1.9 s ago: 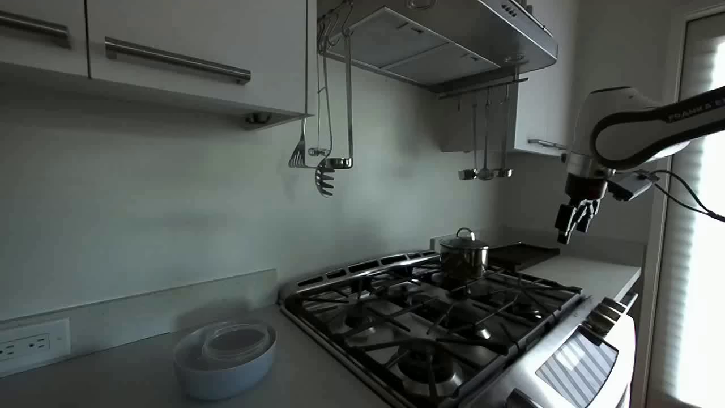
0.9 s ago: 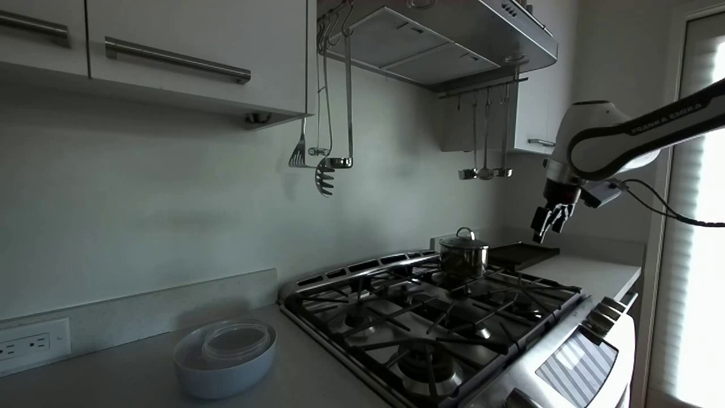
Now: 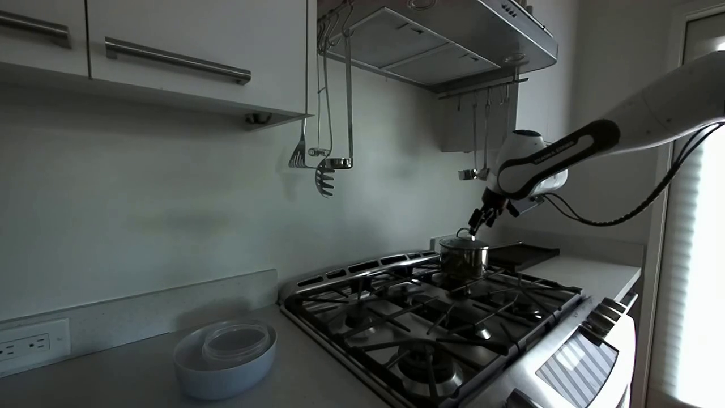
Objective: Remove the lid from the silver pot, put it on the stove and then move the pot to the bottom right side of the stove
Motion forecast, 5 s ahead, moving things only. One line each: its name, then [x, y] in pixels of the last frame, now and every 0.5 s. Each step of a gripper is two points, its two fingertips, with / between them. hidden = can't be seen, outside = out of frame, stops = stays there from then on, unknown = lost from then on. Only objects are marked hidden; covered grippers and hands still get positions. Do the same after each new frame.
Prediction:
glass pot lid: [463, 241] [463, 241] [463, 241] [463, 241] [463, 241] [460, 237] [457, 233] [453, 229] [429, 232] [418, 247] [413, 263]
gripper: [487, 226]/[472, 234] [473, 227]/[459, 234] [464, 231]/[456, 234] [468, 230]/[457, 234] [464, 233]/[461, 234] [464, 233]/[461, 234] [464, 226]/[461, 227] [453, 220]/[450, 221] [426, 219]/[425, 220] [414, 237]/[414, 238] [409, 252]/[410, 254]

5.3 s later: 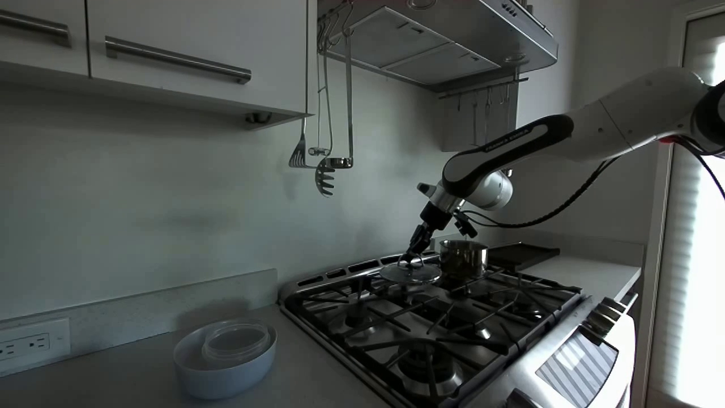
glass pot lid: [410, 272] [405, 284] stops
gripper: [406, 259]/[406, 261] [403, 270]/[403, 272] [402, 274]/[402, 277] [403, 274]/[402, 278] [408, 252]/[405, 263] [447, 223]/[438, 235] [473, 220]/[457, 229] [481, 222]/[462, 229] [489, 225]/[468, 231] [498, 237]/[474, 240] [493, 247]/[467, 245]

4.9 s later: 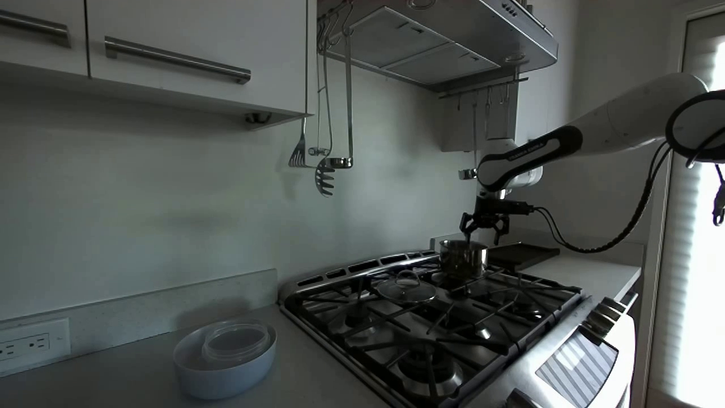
silver pot: [463, 258] [463, 258] [463, 258] [463, 258] [465, 258] [470, 259] [477, 261] [486, 263] [503, 265] [514, 268] [522, 270]
gripper: [494, 244]/[468, 244] [495, 251]/[468, 248] [495, 257]/[469, 253] [489, 260]/[478, 258] [489, 259]/[487, 259] [492, 259]/[491, 259] [501, 259]/[499, 259] [510, 260]/[509, 259] [528, 263]/[526, 263] [543, 267]/[541, 267] [549, 269]/[546, 269]

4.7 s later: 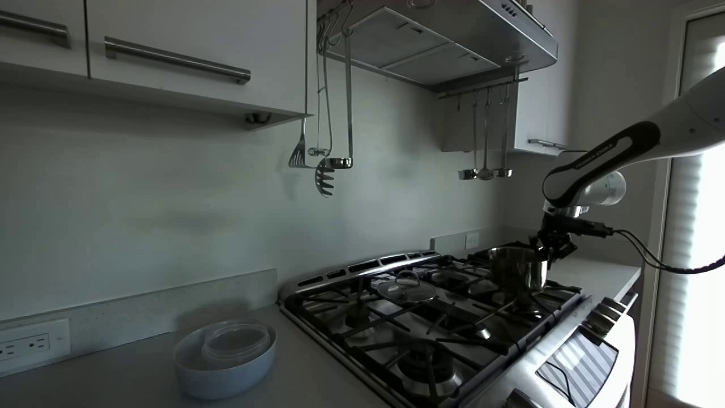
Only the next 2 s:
gripper: [546, 268]/[544, 268] [554, 270]/[543, 268] [564, 260]/[536, 255] [563, 239]/[532, 234] [552, 216]/[521, 212]

